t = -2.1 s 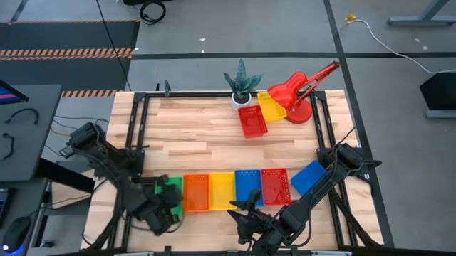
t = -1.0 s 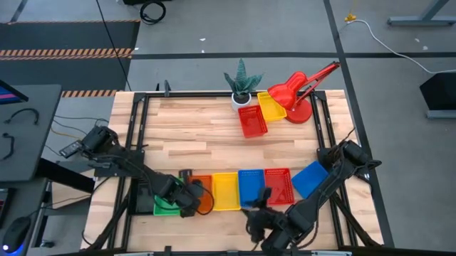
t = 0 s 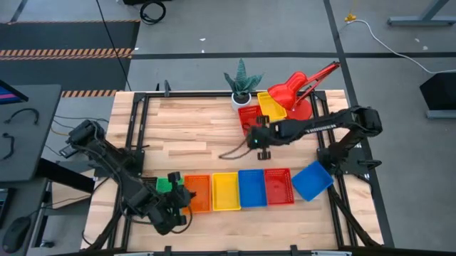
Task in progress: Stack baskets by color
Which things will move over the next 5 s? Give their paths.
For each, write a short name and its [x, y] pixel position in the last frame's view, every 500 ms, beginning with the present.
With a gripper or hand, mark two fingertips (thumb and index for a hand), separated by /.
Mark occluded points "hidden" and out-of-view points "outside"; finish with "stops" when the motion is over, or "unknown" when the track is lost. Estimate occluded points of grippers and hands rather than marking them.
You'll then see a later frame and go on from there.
red plastic basket: [252, 121] [252, 121] [266, 150] [281, 179] [282, 185] [281, 185] stops
robot's right gripper: [255, 141]/[255, 136] [254, 140]/[254, 135] [259, 158]/[259, 157] [283, 201]/[283, 201] [281, 200]/[281, 198] [278, 206]/[278, 200] [269, 200]/[269, 199] [264, 140]/[264, 136] [269, 124]/[268, 117] [270, 126]/[269, 119] [268, 128]/[268, 125]

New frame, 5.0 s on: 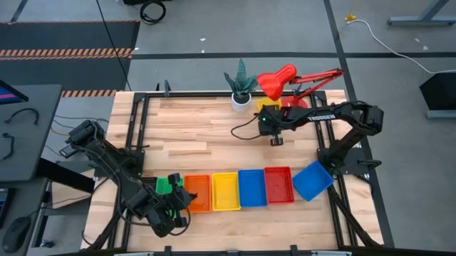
yellow plastic basket: [270, 112] [255, 135] [230, 180] [227, 190] stops
blue plastic basket: [312, 181] [312, 181] [312, 181] [312, 181] [312, 181] [312, 181] [312, 181] [312, 181] [312, 181] [309, 169] [276, 173]
robot's right gripper: [268, 128]/[268, 125] [252, 146]/[252, 146] [223, 207]/[223, 207] [220, 208]/[220, 207] [219, 211]/[219, 205] [252, 214]/[250, 206] [297, 201]/[299, 194] [303, 195]/[309, 187] [303, 196]/[307, 190] [313, 187]/[313, 186] [272, 195]/[272, 194]

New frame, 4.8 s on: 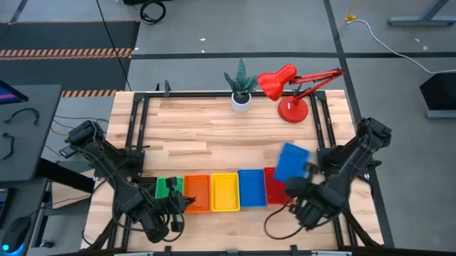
red plastic basket: [278, 185] [278, 185] [281, 186] [281, 186] [281, 186] [281, 186] [281, 186] [281, 186] [281, 188] [282, 192] [283, 197]
blue plastic basket: [291, 164] [252, 186] [254, 195] [254, 195] [254, 195] [253, 193] [253, 191] [253, 191] [253, 192] [252, 194] [251, 196]
red plastic basket: [278, 186] [278, 186] [281, 186] [281, 186] [281, 186] [281, 186] [281, 186] [281, 186] [281, 188] [282, 193] [283, 198]
robot's left gripper: [196, 199]/[196, 200] [196, 199]/[196, 200] [196, 200]/[196, 200] [196, 200]/[196, 200] [196, 200]/[196, 200] [196, 200]/[196, 200] [196, 200]/[196, 200] [196, 199]/[196, 200] [197, 199]/[197, 199] [197, 199]/[197, 200] [201, 191]/[201, 191]
robot's right gripper: [294, 184]/[294, 184] [259, 204]/[259, 204] [260, 213]/[260, 211] [257, 231]/[256, 222] [255, 230]/[255, 229] [249, 216]/[249, 215] [255, 211]/[255, 210] [303, 180]/[303, 180] [298, 179]/[298, 179] [293, 185]/[293, 185] [285, 193]/[286, 193]

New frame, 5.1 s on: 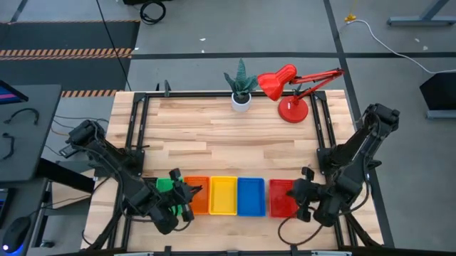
robot's left gripper: [202, 188]/[202, 189] [202, 187]/[202, 188] [202, 188]/[202, 188] [202, 187]/[202, 189] [202, 189]/[202, 190] [187, 171]/[187, 171] [181, 150]/[181, 150] [172, 144]/[172, 144] [179, 143]/[179, 143] stops
robot's right gripper: [286, 194]/[286, 194] [299, 195]/[299, 194] [310, 205]/[310, 205] [296, 193]/[296, 193] [300, 188]/[300, 188] [294, 186]/[294, 186] [278, 163]/[278, 163] [290, 162]/[290, 162] [287, 162]/[287, 162] [284, 153]/[284, 152] [281, 153]/[281, 151]

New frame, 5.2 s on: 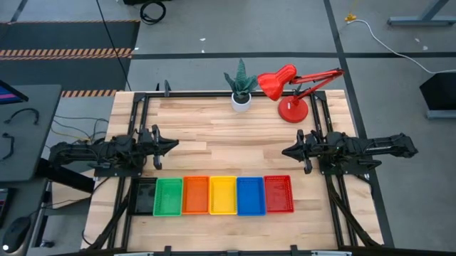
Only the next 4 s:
human hand: outside outside outside outside outside [0, 231]/[10, 222] [1, 222]/[14, 220] stops

